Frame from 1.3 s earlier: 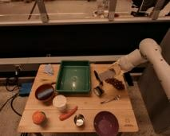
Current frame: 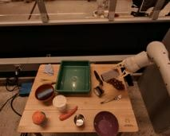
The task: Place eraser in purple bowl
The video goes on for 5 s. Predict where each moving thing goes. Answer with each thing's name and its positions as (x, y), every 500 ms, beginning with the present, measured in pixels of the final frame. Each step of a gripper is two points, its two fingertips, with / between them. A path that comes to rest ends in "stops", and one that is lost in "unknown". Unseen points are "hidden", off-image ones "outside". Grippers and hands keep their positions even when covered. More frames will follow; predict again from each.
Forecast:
gray rectangular eraser: (110, 75) (111, 75) (113, 76) (116, 82) (116, 91) (115, 101) (113, 108) (113, 110) (114, 112) (114, 113) (115, 115)
robot's right gripper: (114, 75)/(113, 72) (115, 75)/(114, 72) (116, 75)/(115, 73) (119, 80)/(117, 77) (121, 88)/(119, 85) (120, 95)/(118, 93) (117, 103)/(114, 101) (116, 103)/(114, 102) (118, 106)/(115, 104) (118, 107)/(116, 106) (120, 109)/(114, 106)

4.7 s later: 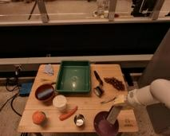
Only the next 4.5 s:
gray rectangular eraser: (114, 114) (115, 115) (114, 117) (114, 117) (113, 118) (113, 119) (112, 119) stops
robot's right gripper: (118, 108)/(115, 106) (120, 110)/(114, 107) (120, 111)/(114, 108) (120, 113)/(112, 108) (120, 113)/(111, 109) (120, 114)/(111, 109) (120, 114)/(111, 110) (121, 115)/(111, 109) (121, 115)/(111, 110) (123, 116)/(110, 109)

